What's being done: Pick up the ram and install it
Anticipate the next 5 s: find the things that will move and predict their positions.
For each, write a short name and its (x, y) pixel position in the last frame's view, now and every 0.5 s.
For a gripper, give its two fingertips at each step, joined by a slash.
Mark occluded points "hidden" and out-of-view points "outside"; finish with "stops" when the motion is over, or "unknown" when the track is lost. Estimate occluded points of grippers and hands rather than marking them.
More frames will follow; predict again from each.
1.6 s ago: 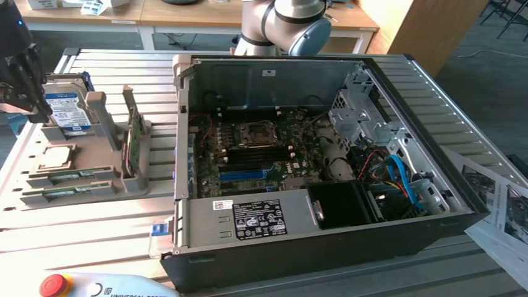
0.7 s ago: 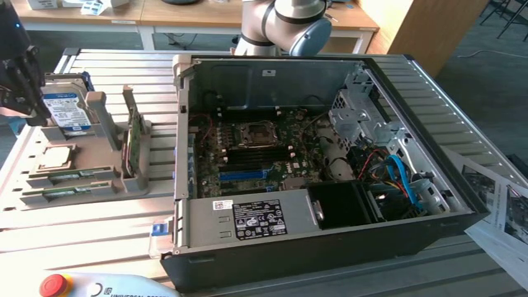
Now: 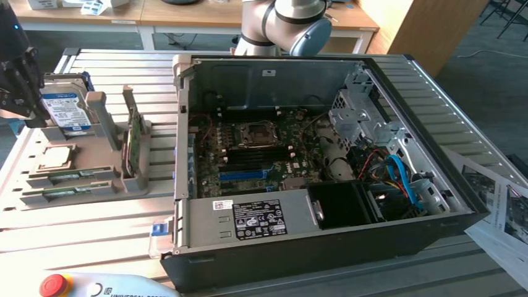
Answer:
gripper: (43, 120)/(40, 126) (43, 120)/(40, 127) (42, 122)/(39, 128) (42, 123)/(39, 129) (41, 124)/(38, 131) (41, 124)/(38, 131) (41, 126)/(38, 132) (41, 127)/(39, 133) (41, 129)/(39, 136) (41, 131)/(39, 138) (41, 134)/(38, 140)

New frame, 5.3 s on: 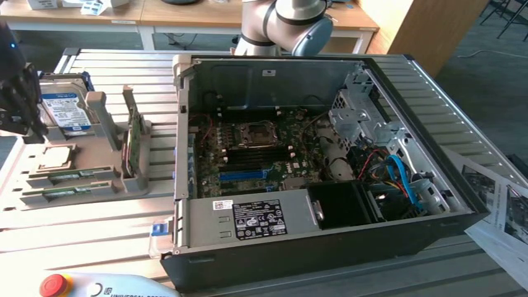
gripper: (41, 135)/(38, 142) (41, 138)/(38, 144) (41, 139)/(38, 146) (41, 141)/(38, 148) (42, 144)/(39, 151) (44, 148)/(41, 155) (45, 151)/(42, 158) (46, 154)/(43, 160) (48, 156)/(45, 162) (49, 158)/(46, 164) (51, 160)/(48, 167)

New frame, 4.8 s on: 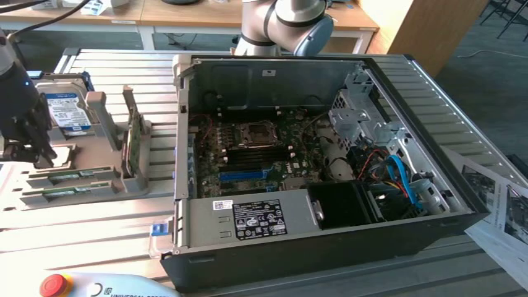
gripper: (50, 159)/(47, 166) (51, 162)/(49, 168) (53, 164)/(51, 171) (55, 166)/(52, 173) (56, 169)/(54, 175) (58, 171)/(55, 177) stops

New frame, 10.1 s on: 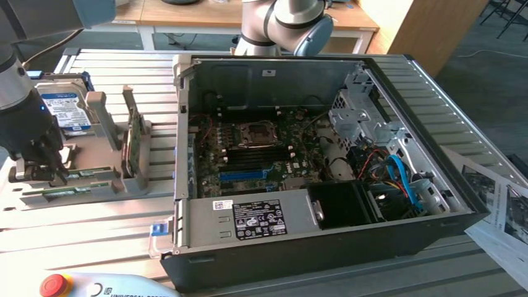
gripper: (62, 177)/(60, 184) (63, 177)/(62, 184) (67, 178)/(65, 185) (71, 179)/(69, 185) (73, 179)/(71, 186) stops

